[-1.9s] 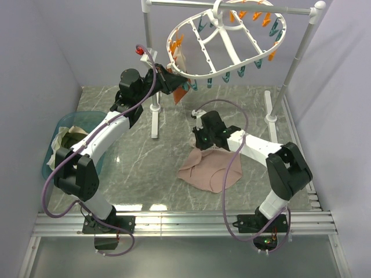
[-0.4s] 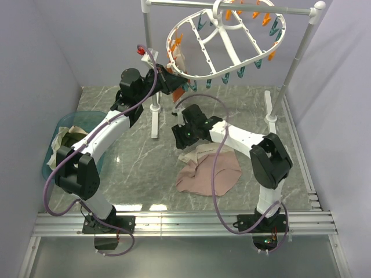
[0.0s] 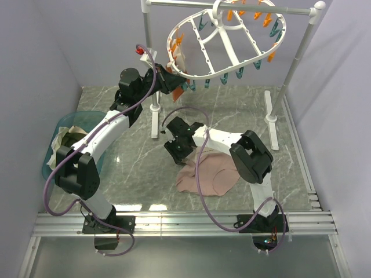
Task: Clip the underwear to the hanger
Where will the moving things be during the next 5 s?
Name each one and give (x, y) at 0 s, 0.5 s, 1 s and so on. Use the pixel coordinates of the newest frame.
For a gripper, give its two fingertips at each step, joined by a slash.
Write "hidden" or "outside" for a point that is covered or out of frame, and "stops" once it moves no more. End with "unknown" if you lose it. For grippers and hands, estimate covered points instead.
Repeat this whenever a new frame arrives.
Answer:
pink underwear with beige waistband: (209, 170) (209, 169) (206, 160) (202, 160) (204, 160) (219, 160) (222, 160) stops
robot's right gripper: (177, 163)/(183, 158) (183, 149)/(183, 149) (177, 134)/(177, 134) (185, 135)/(192, 133) (207, 167)/(212, 164) (215, 152)/(221, 149) (181, 143)/(192, 139) (185, 147)/(199, 141) (186, 150)/(203, 144) (190, 147)/(207, 143) (203, 143)/(203, 143)

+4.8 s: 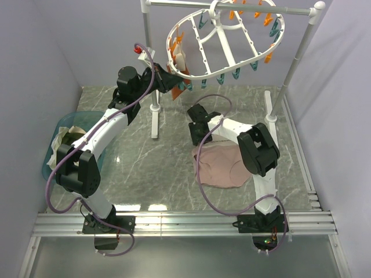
pink underwear with beige waistband: (223, 162) (223, 161) (214, 153) (204, 142) (197, 133) (192, 127) (190, 123) (189, 121) (188, 122) stops
robot's right gripper: (196, 145)/(204, 143) (203, 143)/(203, 143) (201, 125)/(201, 125) (198, 111)/(198, 111) (192, 108)/(192, 108) (190, 108)/(190, 108) (189, 106)/(189, 106) (193, 99)/(193, 99) (192, 104)/(192, 104) (189, 104)/(189, 104) (188, 102)/(188, 102)

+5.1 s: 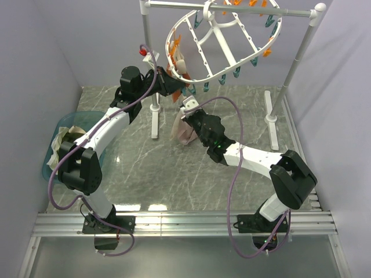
pink underwear with beige waistband: (185, 121) (184, 120) (183, 118) (183, 117) (182, 115) (181, 112) (181, 109) (184, 113) (190, 118) (201, 124) (205, 123)
white oval clip hanger: (224, 38) (224, 39) (224, 38) (224, 38) (220, 36) (222, 38) (232, 44) (231, 41) (229, 41) (226, 42) (226, 42)
rust-orange underwear: (178, 76) (178, 76) (178, 76) (177, 76) (172, 74) (173, 71) (183, 71) (176, 74) (179, 81) (174, 87) (181, 93)
robot's left gripper: (185, 84)/(185, 84) (185, 84)/(185, 84) (185, 83)/(186, 84) (185, 83)/(186, 83) (182, 81)/(185, 81) (180, 77)/(184, 77) (177, 73)/(184, 74) (166, 83)/(174, 83) (158, 112)/(166, 112) (164, 125)/(169, 129) (176, 132)/(182, 140)
robot's right gripper: (188, 103)/(188, 103) (187, 99)/(187, 99) (187, 98)/(187, 98) (187, 96)/(187, 96) (187, 93)/(187, 93) (187, 88)/(187, 88) (187, 87)/(187, 87) (184, 91)/(188, 89) (184, 106)/(197, 96) (207, 114)/(221, 106) (219, 123)/(235, 117)

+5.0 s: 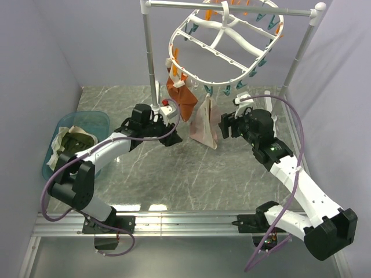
pink underwear with beige waistband: (205, 123) (205, 124) (203, 125) (203, 123) (203, 123) (203, 123) (202, 123) (203, 123) (202, 121) (201, 118) (198, 118)
white oval clip hanger: (226, 42) (225, 42) (226, 42) (225, 42) (225, 42) (227, 42) (226, 42) (229, 42) (238, 41) (241, 41) (238, 41)
rust-orange underwear: (181, 93) (176, 88) (180, 89) (175, 88) (177, 89) (177, 88) (180, 89) (177, 84) (188, 80) (189, 77) (182, 77)
robot's left gripper: (176, 132)/(182, 140) (184, 120)/(189, 128) (201, 106)/(206, 116) (208, 101)/(213, 111) (213, 101)/(218, 111) (221, 100)/(225, 110) (227, 95)/(234, 105) (228, 92)/(236, 101) (229, 89)/(237, 98) (232, 92)/(234, 94) (230, 91)/(232, 94)
robot's right gripper: (219, 123)/(235, 117) (226, 119)/(239, 115) (235, 95)/(247, 91) (236, 88)/(246, 84) (238, 83)/(241, 82) (237, 83)/(240, 82) (239, 84)/(242, 83) (237, 85)/(240, 84) (235, 86)/(238, 85) (233, 87)/(236, 87) (229, 86)/(237, 84)

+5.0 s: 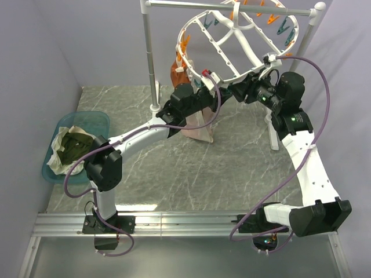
pink underwear with beige waistband: (198, 118) (196, 116) (196, 115) (194, 115) (193, 115) (194, 114) (194, 114) (193, 113) (192, 112) stops
rust-orange underwear: (182, 77) (190, 75) (187, 75) (185, 75) (186, 73) (187, 73) (187, 72) (189, 70) (185, 69) (188, 68) (187, 67)
robot's left gripper: (230, 91)/(232, 94) (227, 92)/(229, 95) (228, 94)/(229, 96) (228, 93)/(229, 95) (228, 93)/(229, 96) (226, 91)/(230, 100) (221, 90)/(227, 99) (226, 89)/(228, 91) (225, 89)/(226, 91) stops
robot's right gripper: (229, 86)/(237, 84) (229, 85)/(237, 82) (227, 87)/(233, 83) (225, 85)/(230, 80) (223, 85)/(226, 82) (224, 82)/(226, 80) (223, 83)/(225, 81) (222, 82)/(224, 81) (218, 85)/(224, 81) (219, 83)/(222, 80) (219, 81)/(221, 79)

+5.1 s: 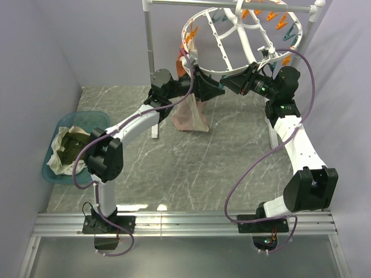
pink underwear with beige waistband: (191, 109) (190, 113) (186, 117) (187, 114) (187, 114) (187, 114) (187, 114) (187, 114) (187, 114) (187, 115) (188, 118)
white oval clip hanger: (242, 36) (229, 39) (226, 40) (229, 40) stops
rust-orange underwear: (187, 67) (181, 72) (171, 76) (180, 75) (174, 75) (177, 75) stops
robot's left gripper: (223, 86)/(225, 91) (206, 98)/(208, 109) (203, 128)/(198, 138) (200, 132)/(192, 139) (198, 125)/(191, 131) (198, 124)/(191, 130) (198, 125)/(191, 131) (197, 126)/(190, 131) (197, 128)/(191, 133) (195, 134)/(194, 134) (199, 133)/(199, 133)
robot's right gripper: (220, 80)/(222, 79) (217, 85)/(219, 84) stops

